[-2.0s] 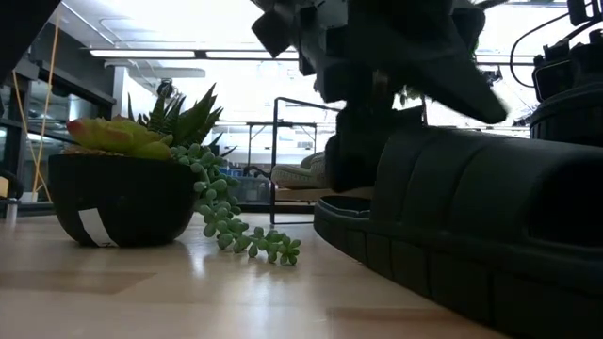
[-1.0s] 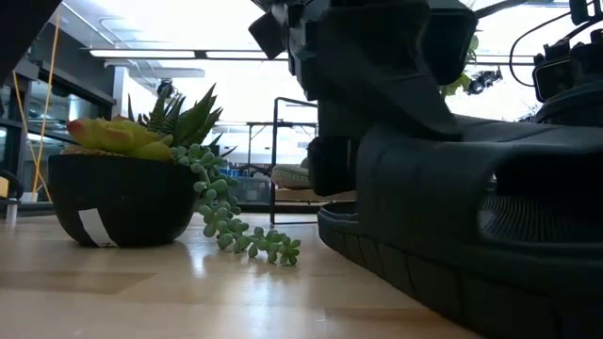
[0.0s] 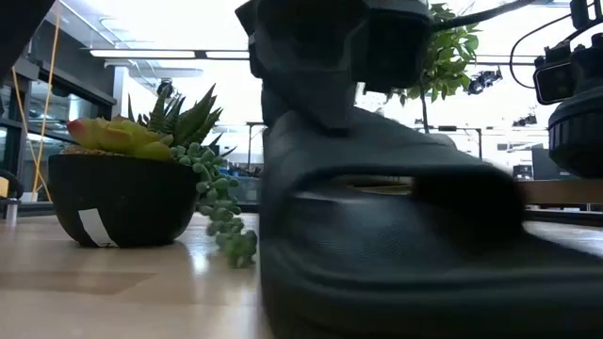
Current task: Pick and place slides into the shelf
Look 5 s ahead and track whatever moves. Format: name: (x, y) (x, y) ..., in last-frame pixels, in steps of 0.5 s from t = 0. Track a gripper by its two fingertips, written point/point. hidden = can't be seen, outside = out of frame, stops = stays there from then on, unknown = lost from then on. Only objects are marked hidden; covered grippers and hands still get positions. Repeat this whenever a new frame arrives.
black slide sandal: (415, 235) (395, 170) (375, 105) (365, 54) (370, 26) (394, 2) (398, 1) (396, 1) (403, 1) (411, 2) (412, 2)
robot's left gripper: (337, 80)/(338, 78) (351, 28)/(351, 27) outside outside outside outside outside outside outside outside outside
robot's right gripper: (573, 115)/(575, 127) (575, 117)/(577, 129) (576, 114)/(577, 126) (556, 81)/(555, 94) (487, 0)/(483, 13) outside outside outside/(478, 1) outside outside outside

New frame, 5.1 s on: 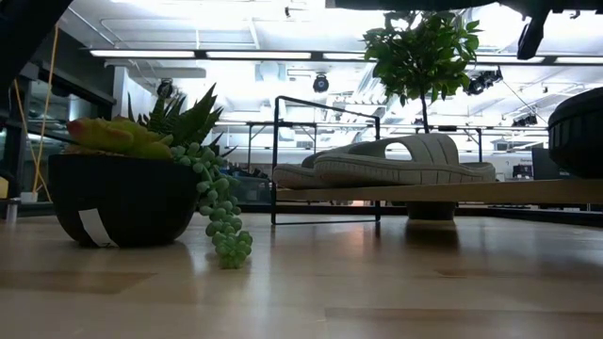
black slide sandal: (413, 2) hidden hidden hidden (433, 1) hidden hidden hidden hidden hidden (509, 14)
robot's right gripper: outside outside outside outside outside outside outside outside outside outside (548, 18)/(548, 19)

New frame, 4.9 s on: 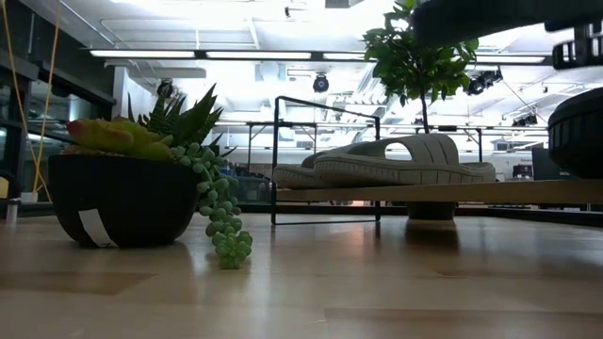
black slide sandal: (504, 9) (515, 31) (516, 70) (515, 113) (511, 124) (511, 131) (507, 136) (498, 140) (494, 142) stops
robot's right gripper: (547, 8)/(547, 10) (562, 44)/(562, 45) (555, 73)/(556, 75) (555, 102)/(555, 103) (549, 108)/(549, 109) (546, 119)/(546, 120) (546, 136)/(546, 137) (541, 150)/(542, 151) (526, 149)/(528, 154) (534, 152)/(538, 162) (521, 153)/(534, 177)

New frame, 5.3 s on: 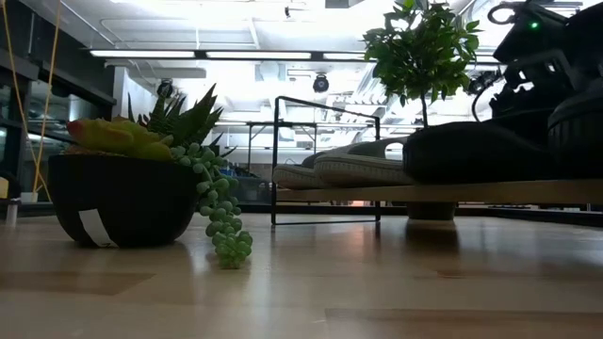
robot's left gripper: outside outside outside outside outside outside outside outside outside (159, 20)/(159, 20) (154, 52)/(154, 52)
robot's right gripper: (525, 159)/(540, 181) (497, 111)/(507, 135) outside outside outside outside outside outside outside outside outside

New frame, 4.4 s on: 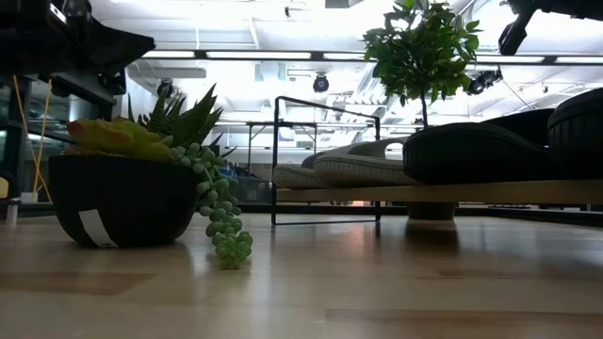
robot's left gripper: (158, 21)/(158, 21) (157, 44)/(157, 44) (154, 55)/(154, 55) stops
robot's right gripper: outside outside outside outside outside (468, 28)/(468, 28) (483, 28)/(483, 28) (463, 93)/(463, 93) stops

